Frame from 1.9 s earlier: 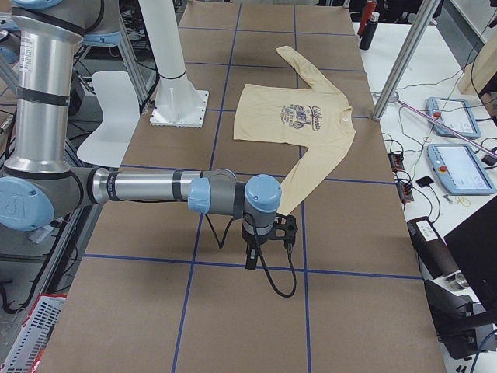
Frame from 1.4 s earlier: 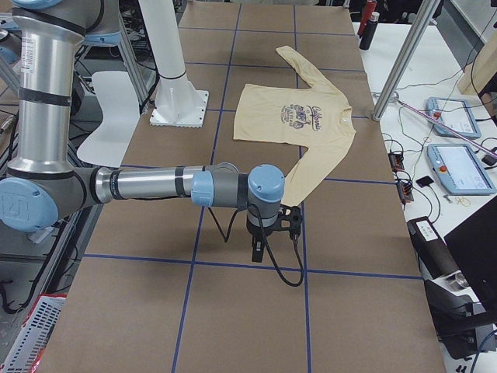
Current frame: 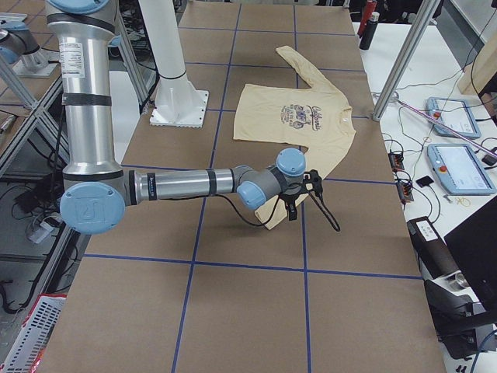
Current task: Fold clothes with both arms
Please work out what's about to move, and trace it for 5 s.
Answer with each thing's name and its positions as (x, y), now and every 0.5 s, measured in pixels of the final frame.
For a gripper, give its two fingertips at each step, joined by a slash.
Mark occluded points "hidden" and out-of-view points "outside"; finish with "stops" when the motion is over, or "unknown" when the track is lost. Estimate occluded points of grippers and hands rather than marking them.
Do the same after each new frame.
pale yellow long-sleeve shirt: (301, 126) (301, 126) (301, 126) (301, 126) (301, 126) (301, 126) (301, 126) (301, 125) (302, 122) (302, 119) (301, 115)
robot's right gripper: (285, 194)/(290, 216) (278, 200)/(282, 220) (269, 204)/(272, 224) (264, 209)/(267, 228) (262, 210)/(265, 229) (262, 214)/(264, 227) (263, 213)/(264, 222) (266, 212)/(266, 212) (278, 191)/(278, 191) (305, 140)/(305, 140) (325, 106)/(325, 106)

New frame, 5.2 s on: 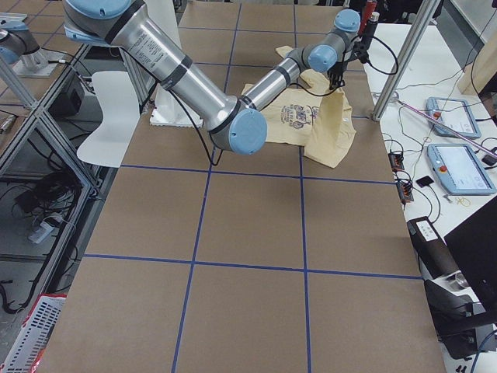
robot's left gripper: outside/(296, 5) outside/(296, 6) (301, 1)/(296, 7) (301, 1)/(297, 7) (303, 2)/(298, 8) (304, 2)/(299, 8) (305, 7)/(303, 14) (297, 25)/(295, 32) (289, 37)/(288, 45) (286, 41)/(286, 50) (286, 44)/(285, 52)
robot's right gripper: (331, 89)/(331, 90) (328, 83)/(328, 84) (319, 90)/(320, 91) (322, 89)/(322, 89) (325, 73)/(326, 79) (326, 64)/(327, 78) (326, 69)/(326, 83) (324, 79)/(323, 94) (322, 85)/(321, 100) stops

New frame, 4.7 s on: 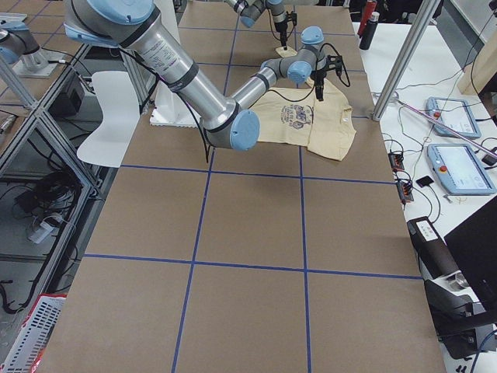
robot's left gripper: (286, 42)/(286, 50) (285, 45)/(285, 52) (285, 45)/(284, 52) (284, 46)/(284, 52) (283, 45)/(283, 51) (283, 47)/(283, 50) (283, 49)/(283, 49) (285, 45)/(285, 45) (301, 40)/(301, 40) (316, 42)/(316, 42) (330, 51)/(330, 51)
robot's right gripper: (322, 86)/(321, 101) (322, 86)/(322, 101) (322, 86)/(322, 101) (322, 86)/(322, 101) (322, 85)/(322, 100) (322, 86)/(322, 101) (322, 87)/(322, 102) (319, 95)/(319, 110) (317, 113)/(316, 129) (311, 132)/(312, 148) (307, 142)/(309, 159)

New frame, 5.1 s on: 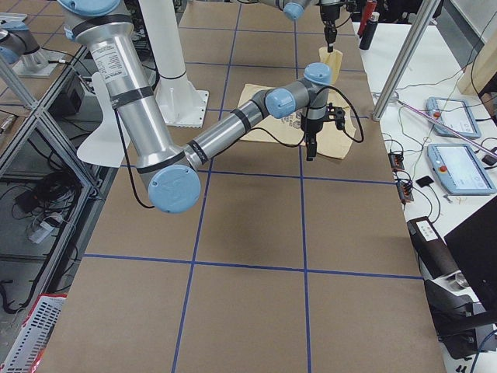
robot's left gripper: (330, 53)/(330, 53) (325, 61)/(325, 61) (323, 75)/(323, 75) (322, 87)/(322, 87) (312, 105)/(312, 105) (309, 111)/(309, 112) (307, 108)/(306, 111) (303, 100)/(304, 103) (291, 78)/(292, 82) (281, 64)/(280, 68) (277, 63)/(277, 67)
robot's right gripper: (307, 143)/(309, 160) (307, 145)/(310, 162) (308, 146)/(310, 163) (309, 148)/(311, 165) (310, 151)/(312, 167) (312, 151)/(314, 167) (313, 149)/(316, 166) (309, 138)/(310, 155) (293, 122)/(292, 139) (276, 117)/(272, 134) (259, 119)/(254, 135)

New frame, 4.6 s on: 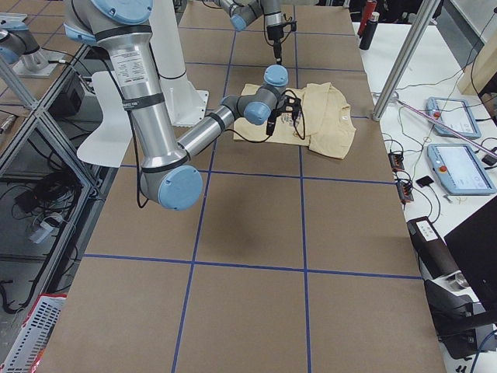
robot's left gripper: (280, 64)/(280, 67) (277, 63)/(276, 67) (276, 63)/(276, 67) (276, 62)/(276, 66) (276, 62)/(275, 66) (276, 62)/(275, 66) (276, 62)/(275, 66) (276, 62)/(275, 66) (276, 62)/(275, 66) (270, 67)/(270, 72) (257, 75)/(257, 82)
robot's right gripper: (274, 118)/(270, 135) (258, 119)/(253, 135) (245, 123)/(240, 138) (239, 128)/(234, 142) (239, 130)/(234, 143) (238, 133)/(235, 141) (237, 134)/(235, 141) (236, 137)/(235, 140) (236, 134)/(236, 134) (237, 133)/(237, 133) (238, 131)/(238, 131)

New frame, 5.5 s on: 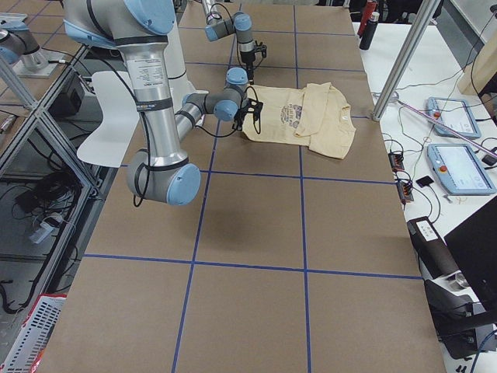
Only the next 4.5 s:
robot's left gripper: (252, 78)/(252, 85) (249, 81)/(249, 87) (249, 82)/(249, 87) (249, 83)/(249, 87) (249, 83)/(249, 87) (249, 84)/(249, 87) (249, 85)/(249, 85) (248, 82)/(248, 82) (246, 79)/(246, 79) (243, 79)/(243, 79)

